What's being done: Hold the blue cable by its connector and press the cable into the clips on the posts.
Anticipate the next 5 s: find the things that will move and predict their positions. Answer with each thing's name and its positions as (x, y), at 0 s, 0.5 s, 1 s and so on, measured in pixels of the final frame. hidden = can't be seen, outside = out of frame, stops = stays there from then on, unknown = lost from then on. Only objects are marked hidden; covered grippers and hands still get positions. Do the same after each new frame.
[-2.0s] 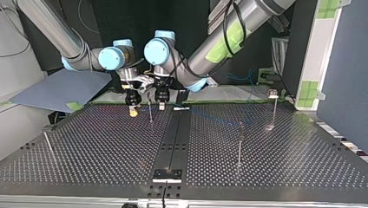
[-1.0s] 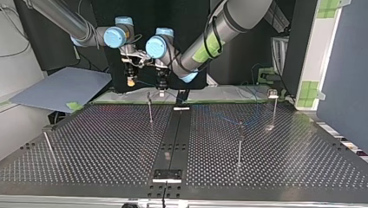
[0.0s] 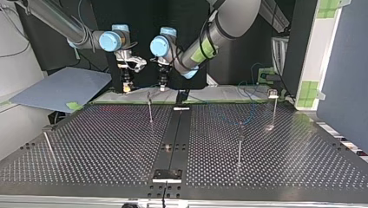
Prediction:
blue cable with connector: (206, 104) (206, 106) (205, 107) (205, 107) (204, 107) (204, 106) (203, 106) (203, 109) (203, 112) (201, 118) (200, 122)
robot's left gripper: (162, 90) (167, 86) (162, 94) (161, 97) (158, 96) (157, 96) (157, 97) (158, 102) (161, 106) (160, 113) (161, 114)
robot's right gripper: (129, 87) (124, 91) (124, 93) (123, 93) (121, 97) (121, 98) (120, 100) (120, 104) (120, 106) (119, 108) (116, 111)

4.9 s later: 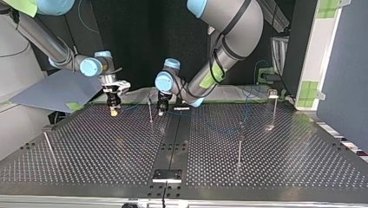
blue cable with connector: (200, 122) (200, 122) (201, 118) (202, 115) (203, 112) stops
robot's left gripper: (161, 115) (161, 114) (165, 111) (164, 106) (151, 101) (149, 92) stops

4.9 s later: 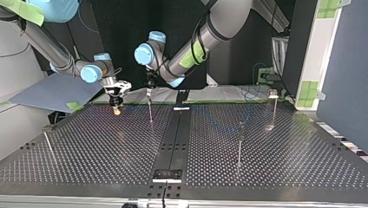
robot's left gripper: (150, 92) (150, 91) (150, 91) (155, 95) (159, 94) (164, 90) (170, 84) (181, 74) (192, 59) (199, 45) (202, 42)

